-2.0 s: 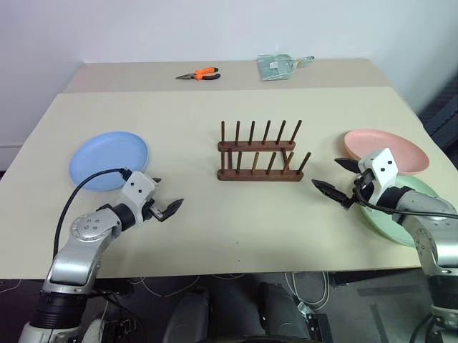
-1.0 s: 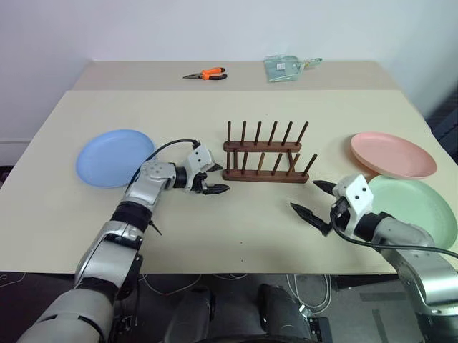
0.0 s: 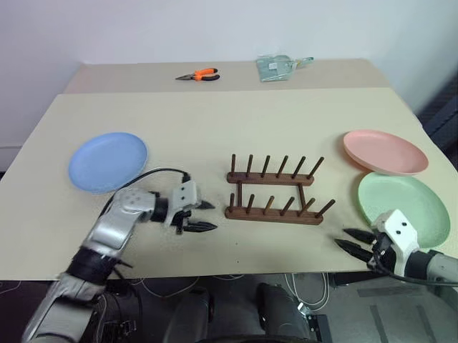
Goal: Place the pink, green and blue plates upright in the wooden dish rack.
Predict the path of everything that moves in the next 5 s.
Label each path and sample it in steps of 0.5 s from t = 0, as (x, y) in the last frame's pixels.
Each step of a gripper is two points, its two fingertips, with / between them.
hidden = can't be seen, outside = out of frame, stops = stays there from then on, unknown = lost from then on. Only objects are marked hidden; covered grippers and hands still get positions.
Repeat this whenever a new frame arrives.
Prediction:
wooden dish rack: (274, 193) (275, 178) (272, 160) (273, 156) stops
pink plate: (386, 152) (388, 154) (387, 154) (390, 155) (396, 143) (346, 56) (326, 99) (320, 126) (320, 129) stops
green plate: (404, 209) (406, 211) (405, 211) (408, 212) (406, 209) (413, 214) (410, 212) (411, 214) (411, 211) (433, 96) (382, 62)
blue plate: (108, 162) (112, 161) (112, 161) (114, 160) (110, 162) (117, 158) (115, 159) stops
left gripper: (218, 227)/(215, 207) (227, 214)/(224, 207) (241, 191)/(237, 189) (247, 201)/(245, 196) (265, 201)/(263, 194) (248, 194)/(246, 188) (249, 195)/(246, 189) (250, 197)/(248, 192) (255, 203)/(253, 197) (254, 204)/(252, 197) (250, 201)/(248, 195)
right gripper: (333, 239)/(342, 229) (323, 222)/(327, 217) (307, 191)/(315, 184) (379, 171)/(392, 145) (408, 165)/(413, 157) (336, 88)/(347, 85) (322, 115)/(333, 110) (353, 158)/(371, 148) (358, 206)/(375, 197) (398, 109)/(409, 105) (371, 50)/(382, 49)

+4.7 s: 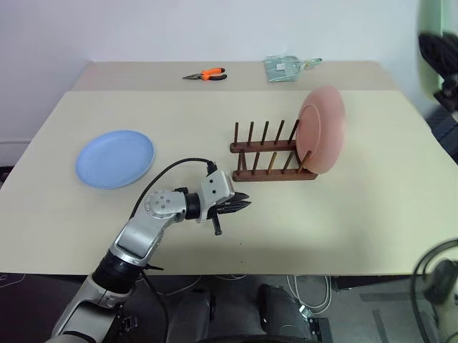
wooden dish rack: (275, 156) (271, 155) (268, 155) (265, 156) (270, 156) (271, 156) (267, 156) stops
pink plate: (321, 129) (316, 128) (312, 127) (309, 127) (316, 129) (317, 128) (314, 126) (314, 126) (311, 126) stops
green plate: (440, 37) (344, 78) (283, 111) (274, 129) (281, 130) (282, 130) (278, 129) (278, 129) (276, 129) stops
blue plate: (115, 159) (111, 161) (108, 162) (103, 164) (111, 161) (153, 139) (210, 105) (211, 87) (218, 64) (235, 80) (239, 114)
left gripper: (251, 202)/(250, 197) (249, 200)/(247, 194) (237, 186)/(229, 176) (164, 136)/(135, 130) (124, 163)/(108, 159) (128, 145)/(121, 145) (171, 93)/(166, 96) (136, 74)/(121, 79) (125, 97)/(101, 100) (199, 175)/(181, 165) (208, 185)/(191, 173)
right gripper: (419, 35)/(432, 33) (339, 60)/(350, 59) (297, 70)/(312, 66) (296, 71)/(333, 40) (259, 129)/(283, 92) (230, 167)/(241, 125) (216, 165)/(219, 137) (209, 143)/(209, 137) (214, 97)/(221, 94) (232, 71)/(241, 71) (233, 88)/(245, 87)

